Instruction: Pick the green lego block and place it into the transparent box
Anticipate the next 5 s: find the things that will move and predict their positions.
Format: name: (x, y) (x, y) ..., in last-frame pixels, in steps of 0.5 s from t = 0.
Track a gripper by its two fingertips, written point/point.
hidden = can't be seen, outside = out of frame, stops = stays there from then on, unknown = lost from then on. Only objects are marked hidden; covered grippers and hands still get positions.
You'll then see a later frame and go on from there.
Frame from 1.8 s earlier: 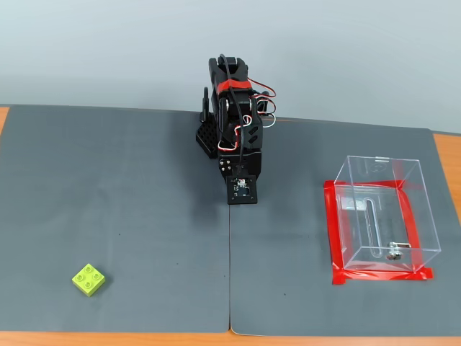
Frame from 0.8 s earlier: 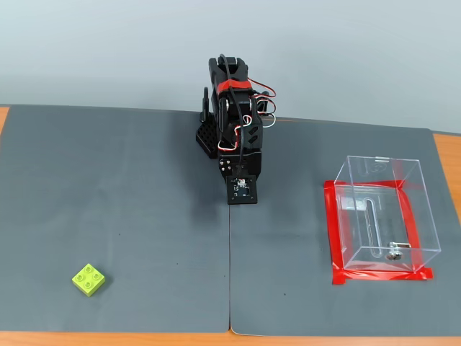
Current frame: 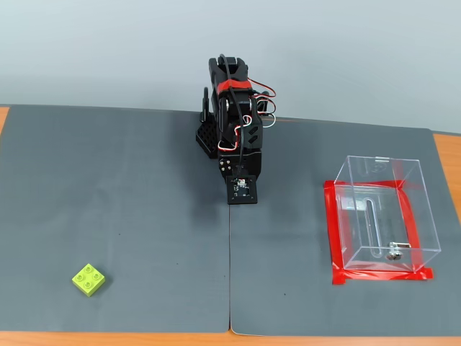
gripper: (239, 203)/(239, 203) (239, 203)/(239, 203) (239, 203)/(239, 203) (239, 203)/(239, 203) (239, 203)/(239, 203) (240, 201)/(240, 201) (240, 205)/(239, 205) (177, 217)/(177, 217) (139, 236)/(139, 236) (120, 262)/(112, 258) (112, 266)/(80, 245)

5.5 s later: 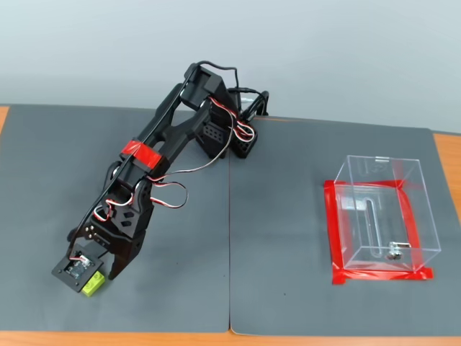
green lego block: (89, 280) (89, 280) (89, 280) (88, 280) (87, 280) (86, 280) (86, 280) (86, 278) (91, 268) (140, 248) (247, 228)
gripper: (109, 279)/(77, 258) (110, 279)/(79, 258) (106, 284)/(75, 263) (103, 292)/(72, 271) (104, 292)/(72, 272) (98, 288)/(67, 266) (97, 288)/(75, 273) (98, 288)/(87, 280) (93, 277)/(81, 269) (127, 259)/(112, 252) (239, 253)/(222, 253)

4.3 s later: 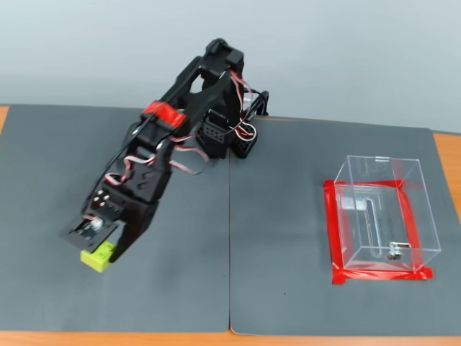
green lego block: (98, 256) (204, 236) (310, 215) (378, 200) (387, 191) (388, 192) (396, 190) (380, 219) stops
gripper: (107, 263)/(94, 255) (190, 257)/(173, 254) (321, 237)/(307, 242) (392, 183)/(385, 193) (394, 183)/(387, 193) (391, 187)/(385, 197) (399, 186)/(394, 196) (401, 181)/(390, 202) (390, 179)/(390, 179) (314, 185)/(314, 185) (265, 182)/(265, 182)

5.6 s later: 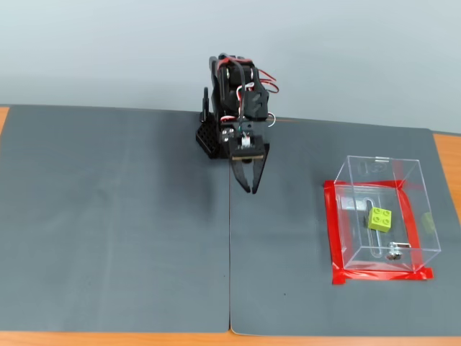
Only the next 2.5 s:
gripper: (249, 194)/(249, 194) (243, 210)/(243, 210) (241, 212)/(241, 212) (238, 202)/(238, 202) stops

